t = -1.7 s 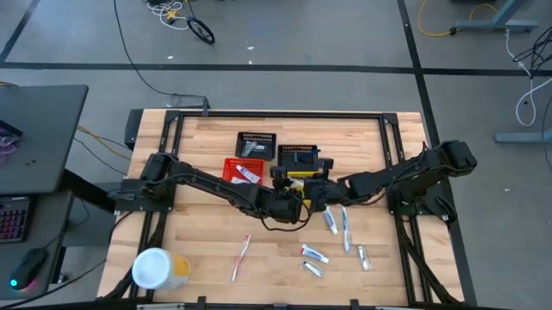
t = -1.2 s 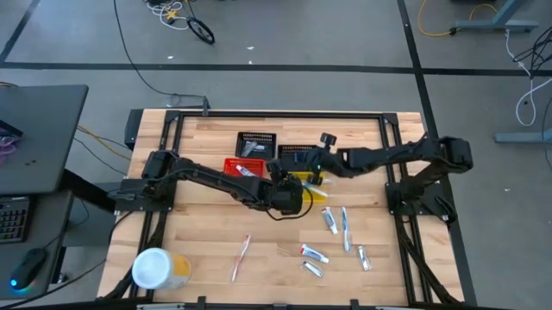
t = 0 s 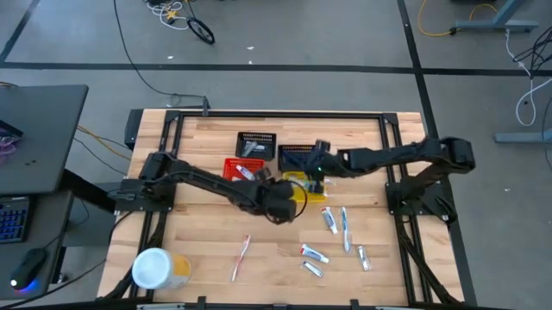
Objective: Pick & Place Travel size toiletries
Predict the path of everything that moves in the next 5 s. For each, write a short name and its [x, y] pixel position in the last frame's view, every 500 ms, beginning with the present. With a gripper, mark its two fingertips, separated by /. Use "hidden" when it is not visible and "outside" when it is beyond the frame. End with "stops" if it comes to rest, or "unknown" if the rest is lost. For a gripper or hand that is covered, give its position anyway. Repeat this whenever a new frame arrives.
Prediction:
pink wrapped toothbrush: [241, 257] [241, 257] hidden hidden hidden [276, 226] hidden hidden [275, 227] stops
robot's left gripper: [280, 185]/[284, 194] [254, 232]/[260, 240] [239, 256]/[247, 262] [241, 245]/[245, 250] [265, 234]/[265, 234] [274, 226]/[274, 226] [277, 222]/[277, 222] [287, 221]/[287, 221] [266, 212]/[266, 212] [255, 203]/[255, 204] [255, 201]/[256, 201]
robot's right gripper: [305, 171]/[306, 163] [305, 220]/[301, 211] [310, 228]/[307, 220] [310, 225]/[307, 217] [300, 225]/[297, 217] [287, 226]/[284, 218] [283, 227]/[281, 219] [281, 219]/[281, 218] [279, 226]/[277, 219] [278, 230]/[275, 221] [274, 225]/[274, 224]

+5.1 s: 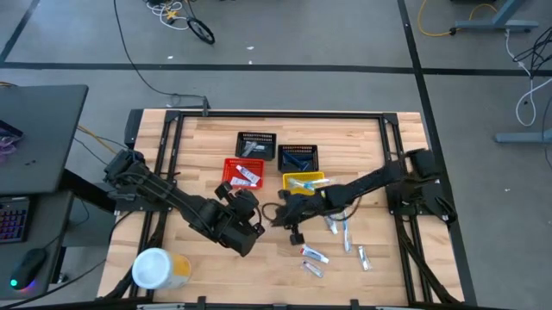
pink wrapped toothbrush: [276, 223] [304, 183] [308, 184] stops
robot's left gripper: [255, 201]/[256, 201] [256, 200]/[256, 200] [256, 198]/[256, 199] [256, 199]/[256, 200] [256, 202]/[256, 203] [258, 202]/[259, 207] [272, 202]/[273, 212] stops
robot's right gripper: [272, 224]/[272, 223] [311, 186]/[311, 184] [307, 189]/[307, 182] [317, 200]/[317, 192] [325, 228]/[326, 221] [320, 240]/[321, 232] [311, 239]/[312, 232] [330, 225]/[334, 218] [334, 233]/[338, 227] stops

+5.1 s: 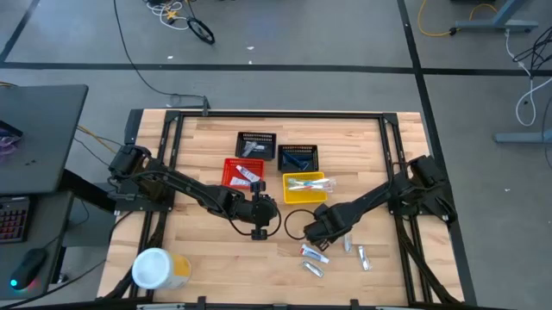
small white toothpaste tube: hidden hidden [290, 227] [285, 227] [281, 227] [268, 207] [253, 181] [249, 177] [248, 176] hidden hidden
robot's left gripper: [275, 205]/[276, 214] [275, 205]/[276, 214] [275, 217]/[273, 226] [273, 220]/[271, 228] [273, 220]/[273, 222] [271, 216]/[270, 217] [252, 185]/[253, 186] [238, 175]/[239, 177] [239, 168]/[241, 174] [250, 166]/[252, 171] [261, 166]/[262, 171]
robot's right gripper: [332, 232]/[336, 227] [328, 232]/[330, 229] [301, 237]/[302, 234] [289, 237]/[290, 234] [287, 237]/[288, 234] [293, 235]/[295, 230] [298, 234]/[300, 229] [295, 231]/[296, 225] [293, 235]/[292, 229] [293, 233]/[294, 227] [283, 213]/[283, 207]

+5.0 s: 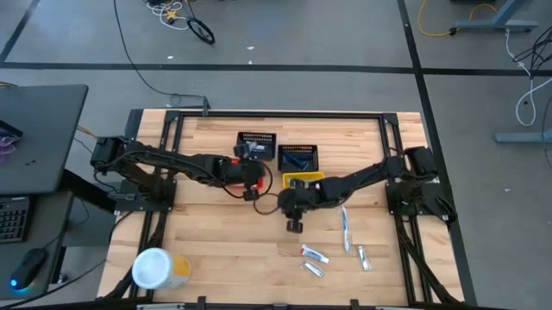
robot's left gripper: [261, 166]/[262, 171] [267, 161]/[268, 167] [266, 159]/[268, 164] [261, 162]/[263, 167] [262, 162]/[264, 167] [254, 162]/[257, 167] [226, 149]/[229, 153] [231, 140]/[234, 144] [241, 141]/[243, 145] [256, 149]/[258, 152] [260, 165]/[261, 169]
robot's right gripper: [283, 213]/[283, 207] [271, 204]/[271, 199] [266, 207]/[265, 202] [286, 235]/[286, 230] [314, 235]/[315, 229] [318, 229]/[320, 223] [311, 210]/[314, 204] [315, 165]/[320, 161] [316, 160]/[321, 156] [302, 195]/[305, 190] [334, 237]/[339, 232]

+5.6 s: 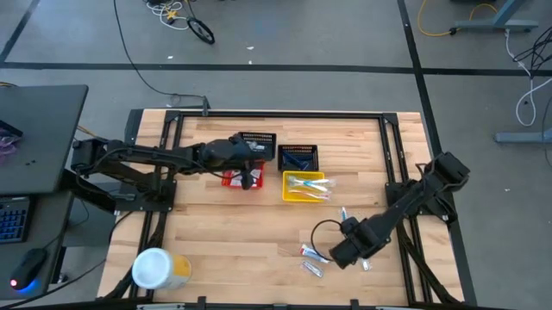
wrapped silver nail clipper: [364, 257] hidden hidden hidden hidden [278, 174] [271, 171] [269, 166] hidden [254, 146] [255, 146]
robot's left gripper: [264, 158]/[265, 162] [266, 146]/[267, 150] [265, 144]/[267, 148] [268, 153]/[269, 157] [278, 176]/[277, 181] [279, 176]/[278, 187] [281, 173]/[280, 183] [279, 173]/[279, 174] [260, 146]/[260, 147] [245, 132]/[247, 135] [249, 136]/[251, 140]
robot's right gripper: [354, 255]/[364, 250] [359, 256]/[370, 253] [360, 254]/[363, 253] [325, 224]/[326, 222] [292, 188]/[294, 186] [278, 177]/[279, 174] [268, 175]/[268, 172] [268, 175]/[270, 168] [285, 182]/[289, 174] [284, 192]/[287, 185] [284, 198]/[287, 190]

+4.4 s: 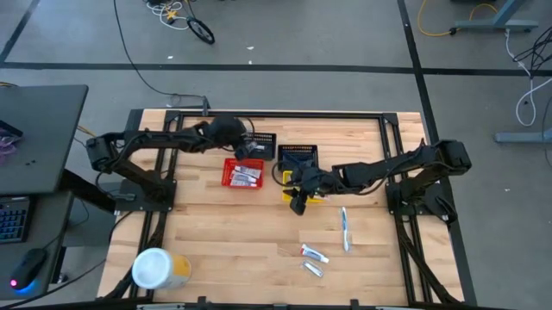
blue wrapped toothbrush: [346, 230] [346, 230] [346, 230] [346, 230] [346, 230] [346, 230] [346, 230] [346, 230] [348, 230] [350, 230] [318, 216]
robot's right gripper: [284, 191]/[287, 184] [284, 197]/[287, 189] [290, 222]/[291, 214] [303, 246]/[304, 237] [314, 252]/[316, 243] [326, 245]/[329, 238] [348, 250]/[353, 245] [346, 248]/[352, 244] [349, 235]/[356, 232] [351, 233]/[355, 231] [318, 224]/[319, 223]

